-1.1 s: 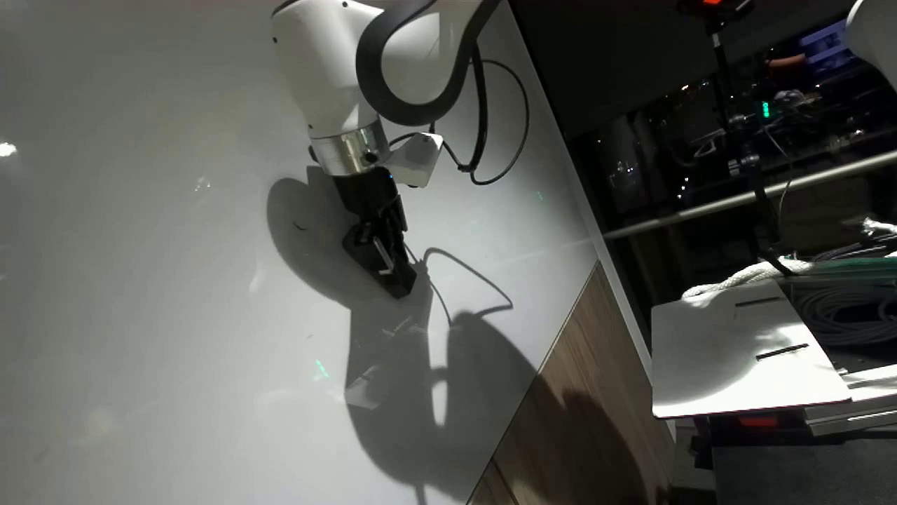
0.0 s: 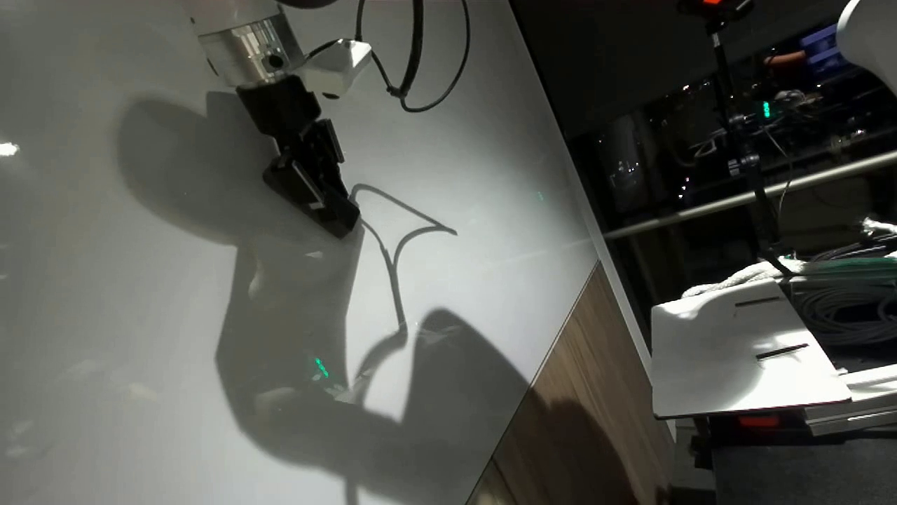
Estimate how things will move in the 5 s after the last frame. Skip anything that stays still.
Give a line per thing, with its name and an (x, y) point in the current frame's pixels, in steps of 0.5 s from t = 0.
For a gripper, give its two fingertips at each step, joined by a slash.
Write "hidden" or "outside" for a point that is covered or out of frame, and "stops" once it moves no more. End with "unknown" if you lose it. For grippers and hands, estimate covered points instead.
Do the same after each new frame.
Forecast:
black whiteboard eraser: (311, 196) (384, 227) (456, 259) (530, 286) (604, 298) (662, 311) (685, 329) (681, 333) (672, 335) (661, 336) (663, 338)
gripper: (340, 200)/(331, 219) (380, 165)/(370, 180) (450, 240)/(447, 257) (543, 280)/(546, 300) (621, 290)/(630, 311) (679, 297)/(689, 314) (701, 317)/(710, 333) (698, 320)/(707, 336) (685, 321)/(693, 337) (676, 324)/(683, 340) (677, 325)/(684, 341)

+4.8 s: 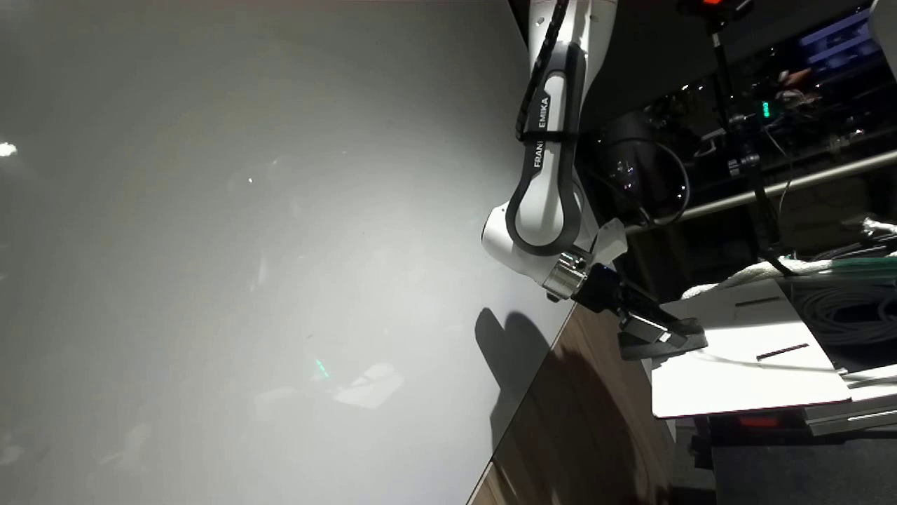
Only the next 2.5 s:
gripper: (677, 325)/(684, 341) (678, 325)/(685, 340) (686, 321)/(692, 337) (678, 312)/(688, 338) (664, 304)/(679, 331) (631, 285)/(649, 312)

